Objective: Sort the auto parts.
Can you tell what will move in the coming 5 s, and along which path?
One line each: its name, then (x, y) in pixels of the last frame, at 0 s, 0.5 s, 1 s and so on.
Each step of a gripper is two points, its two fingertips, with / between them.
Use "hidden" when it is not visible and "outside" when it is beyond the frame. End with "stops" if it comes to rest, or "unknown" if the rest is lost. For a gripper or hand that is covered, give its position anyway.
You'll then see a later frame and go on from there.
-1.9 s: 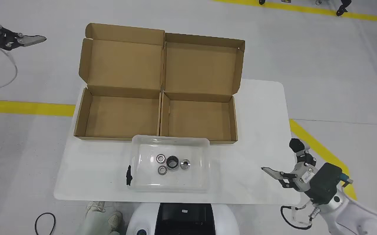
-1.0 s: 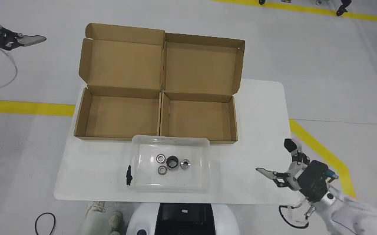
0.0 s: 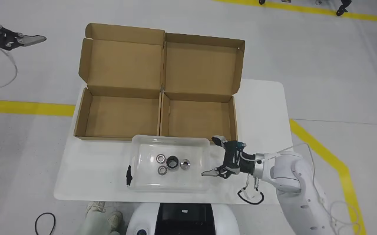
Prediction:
large dark metal sleeve: (173, 163) (173, 163) (173, 163) (173, 163) hidden hidden hidden hidden (166, 153) (162, 148) (161, 131)
robot's right gripper: (203, 178)/(212, 138) (203, 178)/(212, 138) (194, 176)/(201, 136) (177, 179)/(179, 142) (172, 181)/(172, 146) (174, 182)/(173, 149) (172, 179)/(171, 150) (171, 171)/(170, 157) (166, 166)/(167, 152) (157, 161)/(159, 146) (155, 144)/(158, 126)

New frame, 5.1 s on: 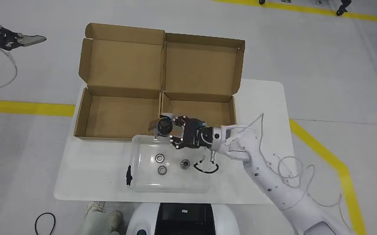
large dark metal sleeve: (161, 127) (177, 109) (182, 85) (174, 78) (175, 79) (175, 79) (175, 79) (176, 82) (180, 97) (183, 106) (185, 112)
robot's right gripper: (156, 140)/(159, 122) (169, 122)/(174, 102) (174, 101)/(181, 78) (167, 93)/(173, 70) (168, 94)/(174, 72) (168, 94)/(174, 72) (168, 94)/(174, 72) (168, 95)/(174, 72) (173, 110)/(178, 92) (177, 116)/(181, 102) (179, 122)/(183, 110)

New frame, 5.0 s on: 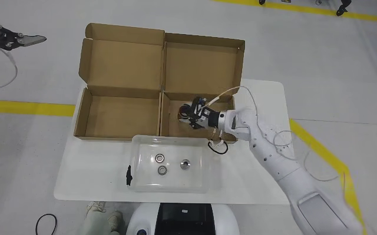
robot's right gripper: (179, 122)/(183, 110) (179, 121)/(182, 110) (180, 124)/(183, 113) (179, 126)/(186, 100) (174, 128)/(179, 93) (175, 156)/(181, 115) (176, 164)/(183, 124) (175, 167)/(180, 126) (177, 183)/(180, 143) (182, 187)/(185, 150) (183, 182)/(184, 156)

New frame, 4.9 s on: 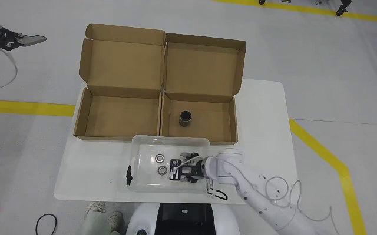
small silver metal cylinder: hidden hidden hidden (142, 143) (145, 103) (159, 82) (166, 85) (174, 88) (182, 98) (191, 110) (196, 111)
robot's right gripper: (183, 184)/(185, 154) (182, 169)/(182, 163) (159, 170)/(159, 164) (137, 153)/(137, 145) (137, 110)/(138, 100) (154, 87)/(157, 76) (167, 84)/(171, 72) (167, 94)/(170, 84) (179, 108)/(183, 101) (184, 114)/(187, 108) (191, 115)/(194, 111)

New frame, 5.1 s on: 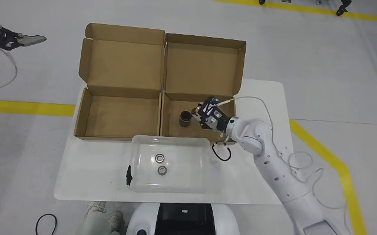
small silver metal cylinder: (197, 112) hidden hidden hidden hidden (201, 120) stops
robot's right gripper: (192, 115)/(195, 111) (197, 119)/(200, 115) (196, 121)/(199, 117) (194, 123)/(202, 113) (184, 123)/(192, 109) (164, 149)/(170, 130) (161, 157)/(166, 137) (161, 157)/(166, 137) (154, 174)/(157, 153) (155, 172)/(160, 154) (153, 170)/(159, 150)

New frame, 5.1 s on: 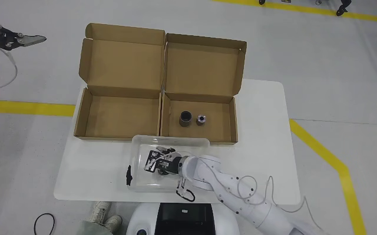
small silver ring bearing: hidden hidden hidden (141, 151) (139, 134) (140, 111) (135, 95) (135, 83) (139, 81) (144, 99) (143, 112)
robot's right gripper: (153, 169)/(159, 150) (155, 168)/(160, 153) (152, 158)/(153, 155) (136, 161)/(137, 157) (132, 141)/(133, 136) (138, 117)/(140, 112) (130, 105)/(132, 98) (128, 90)/(131, 83) (133, 90)/(136, 83) (140, 109)/(142, 103) (139, 119)/(141, 115)

